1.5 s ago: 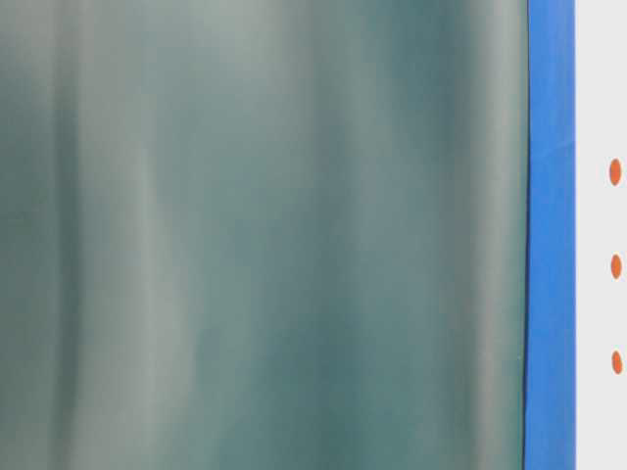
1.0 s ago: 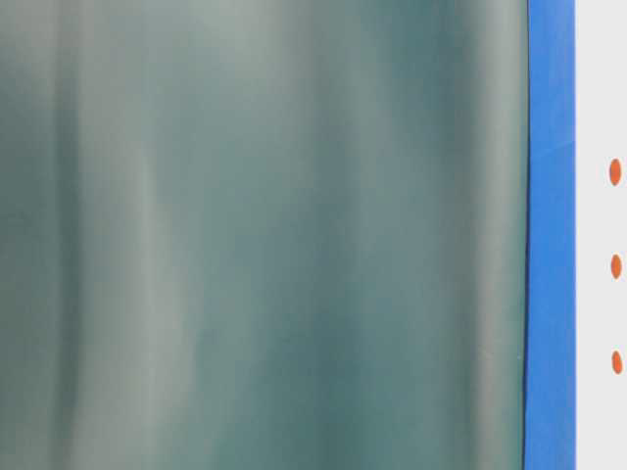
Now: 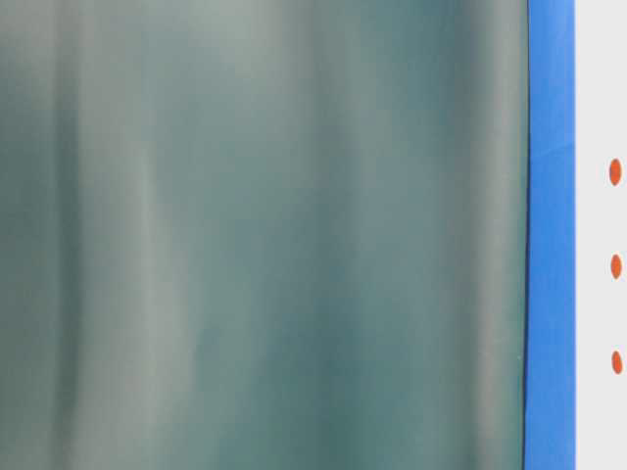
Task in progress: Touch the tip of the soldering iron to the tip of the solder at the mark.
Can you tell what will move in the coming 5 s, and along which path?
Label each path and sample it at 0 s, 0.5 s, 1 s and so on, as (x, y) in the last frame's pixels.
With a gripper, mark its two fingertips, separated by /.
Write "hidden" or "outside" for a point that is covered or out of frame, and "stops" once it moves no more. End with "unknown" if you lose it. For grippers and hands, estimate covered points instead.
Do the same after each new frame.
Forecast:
red-handled soldering iron: hidden hidden hidden hidden hidden hidden (506, 40) (502, 85) (503, 89) (504, 89) (512, 100)
yellow solder wire: hidden hidden hidden hidden hidden hidden (536, 438) (522, 434) (549, 431) (608, 429) (610, 426)
left gripper: outside outside outside outside outside outside outside outside (526, 467)/(526, 468) (580, 457)/(582, 467) (589, 453)/(592, 464)
right gripper: outside outside outside outside outside outside outside (503, 16)/(500, 6) (504, 21)/(501, 10) (505, 21)/(502, 10) (512, 31)/(508, 20)

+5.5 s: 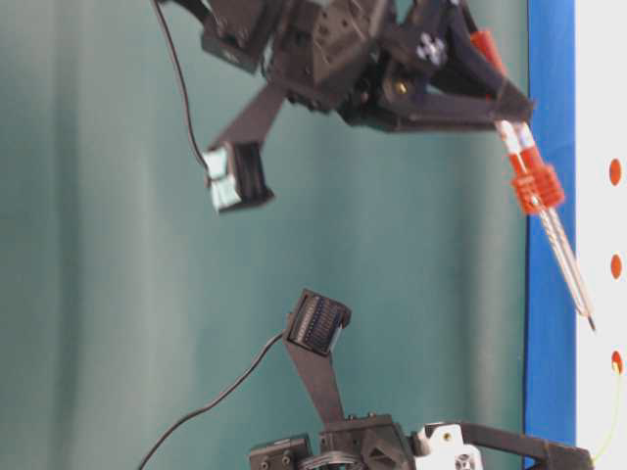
red-handled soldering iron: (533, 175) (543, 187) (553, 198) (557, 201) stops
yellow solder wire: (610, 426) (610, 426) (610, 426) (609, 423) (609, 425) (609, 425) (609, 425) (609, 425) (601, 428) (570, 445) (542, 464)
left gripper: (589, 454)/(592, 465) (588, 454)/(591, 465) (588, 454)/(590, 465) (585, 450)/(588, 461) (584, 451)/(587, 462) (584, 451)/(587, 462) (584, 451)/(587, 462) (584, 451)/(587, 462) (576, 452)/(579, 463) (565, 453)/(567, 465) outside
right gripper: (532, 114)/(528, 103) (544, 126)/(540, 116) (557, 139)/(552, 128) (561, 141)/(557, 130) (563, 136)/(558, 125) stops

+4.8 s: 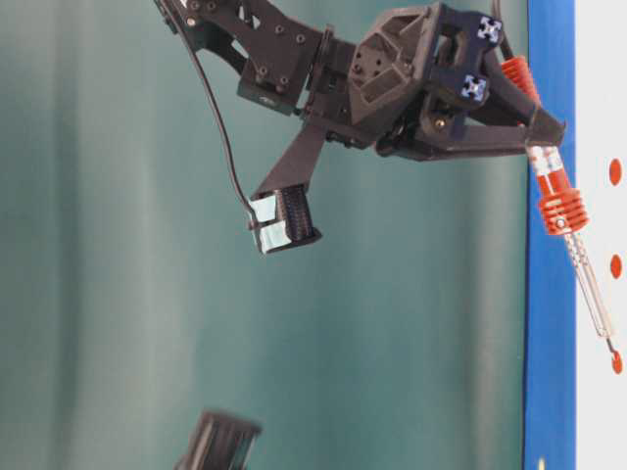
red-handled soldering iron: (558, 197) (558, 197) (538, 176) (518, 156) (507, 127) (512, 108) (518, 104) (530, 107) (549, 107) (565, 107) (566, 107)
yellow solder wire: (542, 464) hidden hidden hidden (542, 397) (566, 378) (572, 373) (573, 374) stops
left gripper: outside outside outside outside (534, 400)/(535, 412) (574, 358)/(578, 370) (586, 347)/(590, 360) (588, 347)/(591, 362) stops
right gripper: (563, 136)/(558, 125) (563, 136)/(558, 125) (543, 115)/(539, 104) (523, 94)/(519, 83) (512, 65)/(508, 54) (516, 45)/(512, 34) (520, 40)/(517, 29) (534, 43)/(530, 32) (553, 43)/(549, 32) (570, 41)/(566, 30) (571, 41)/(567, 30)

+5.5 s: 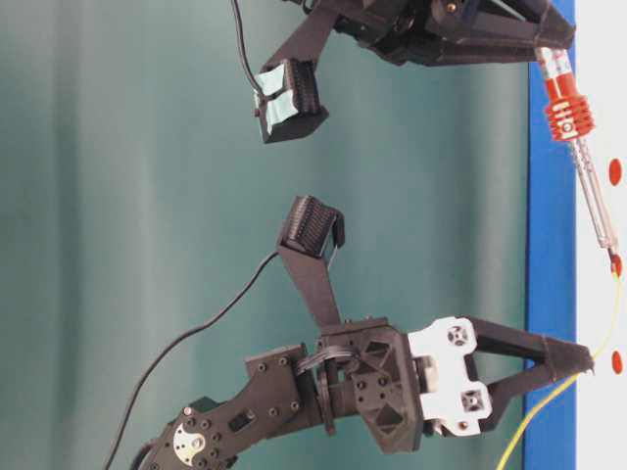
red-handled soldering iron: (566, 107) (566, 107) (566, 107) (566, 107) (566, 107) (537, 98) (493, 69) (489, 55) (492, 49) (514, 36) (539, 23)
yellow solder wire: (574, 377) (574, 377) (574, 377) (563, 387) (544, 404) (534, 408) (530, 404) (521, 382) (539, 320) (546, 306) (550, 304)
left gripper: (589, 351)/(593, 365) (589, 351)/(593, 365) (589, 351)/(593, 365) (569, 375)/(572, 389) (535, 414)/(538, 427) (520, 426)/(522, 439) (516, 422)/(519, 434) (516, 380)/(518, 392) (570, 278)/(573, 291) (587, 255)/(591, 268) (594, 251)/(598, 264)
right gripper: (572, 41)/(568, 30) (572, 41)/(568, 30) (572, 41)/(568, 30) (572, 41)/(568, 30) (572, 41)/(568, 30) (544, 32)/(540, 21) (500, 9)/(496, 4) (495, 0)/(491, 0) outside outside outside

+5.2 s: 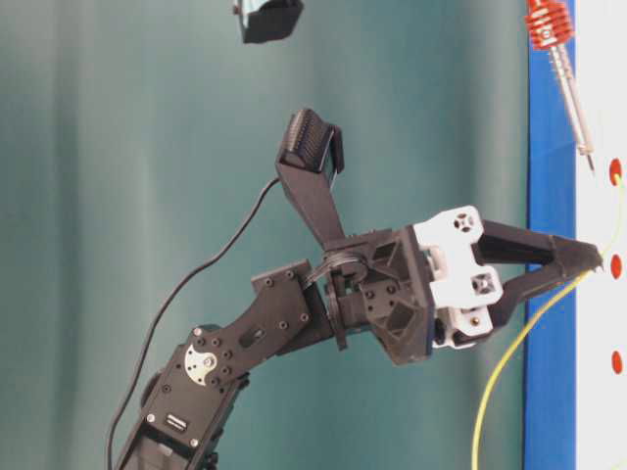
red-handled soldering iron: (548, 18) (558, 17) (569, 16) (571, 15) (571, 15) (571, 15) (571, 15) (571, 15) (571, 15) (503, 25) (431, 35)
yellow solder wire: (552, 303) (551, 303) (550, 303) (550, 303) (550, 303) (550, 303) (529, 312) (502, 324) (482, 372) (475, 392) (480, 404)
left gripper: (597, 250)/(601, 262) (595, 250)/(599, 262) (594, 250)/(598, 262) (594, 250)/(598, 263) (594, 251)/(598, 263) (594, 251)/(598, 263) (562, 267)/(565, 280) (523, 288)/(524, 300) (481, 366)/(485, 377) (465, 407)/(470, 418) (458, 429)/(462, 441)

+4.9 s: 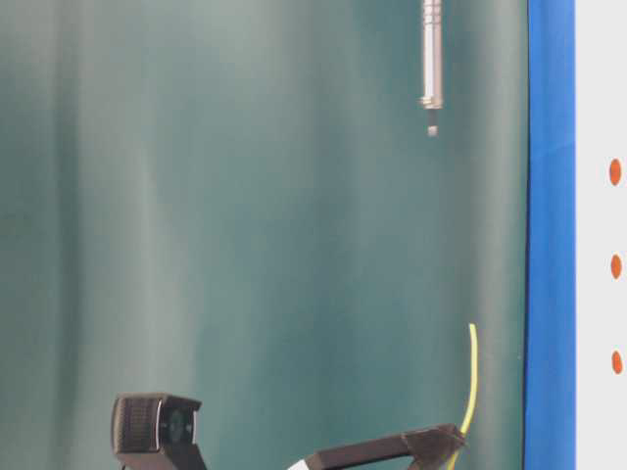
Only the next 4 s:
yellow solder wire: (472, 399) (511, 421) hidden hidden hidden hidden hidden hidden hidden

